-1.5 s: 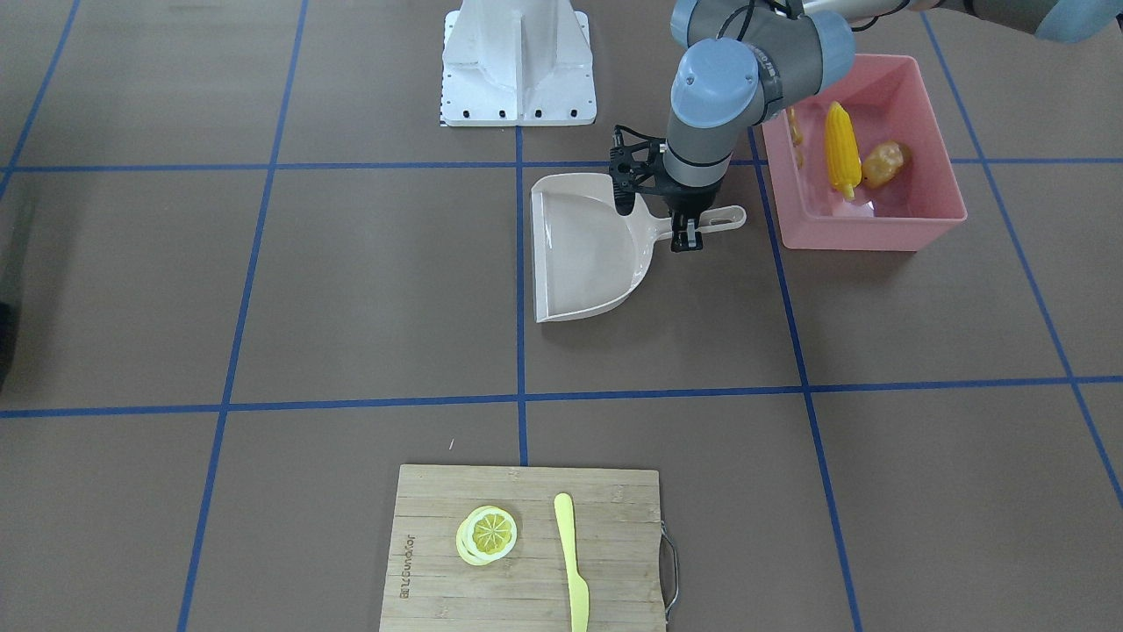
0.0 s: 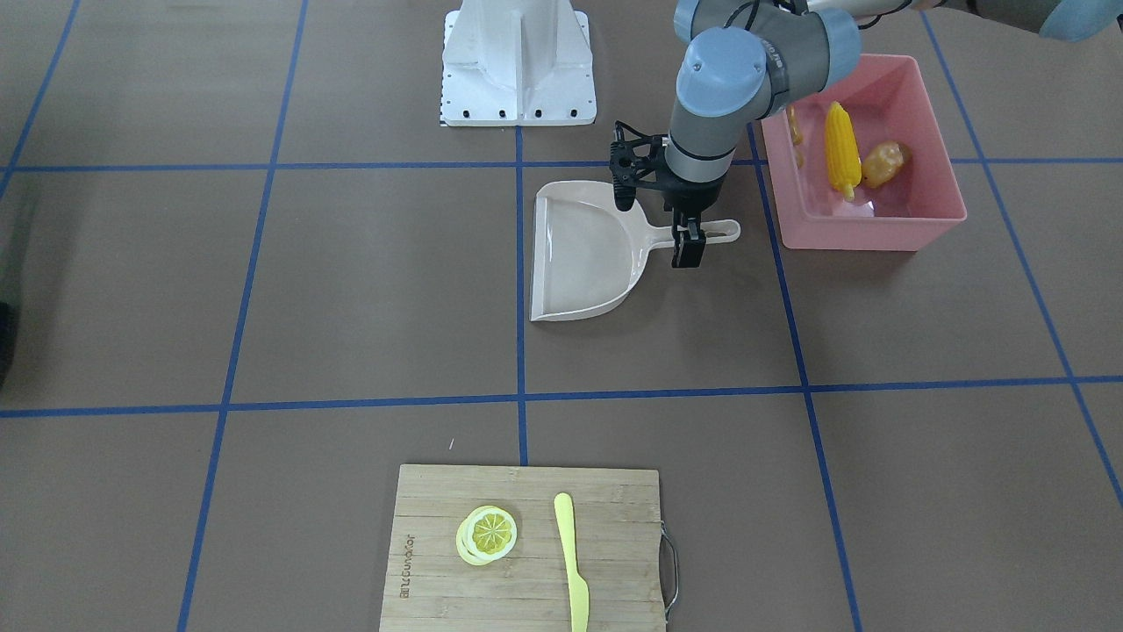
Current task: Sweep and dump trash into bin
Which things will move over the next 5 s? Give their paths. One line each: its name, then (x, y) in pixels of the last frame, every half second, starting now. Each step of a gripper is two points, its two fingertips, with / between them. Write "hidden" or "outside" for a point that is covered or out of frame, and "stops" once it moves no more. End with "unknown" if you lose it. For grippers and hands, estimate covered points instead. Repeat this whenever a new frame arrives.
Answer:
robot's left gripper: (674, 268)/(668, 216) (715, 278)/(686, 226) (845, 306)/(775, 269) (1041, 295)/(953, 275) outside/(1060, 234) outside/(1121, 207) outside outside outside outside outside

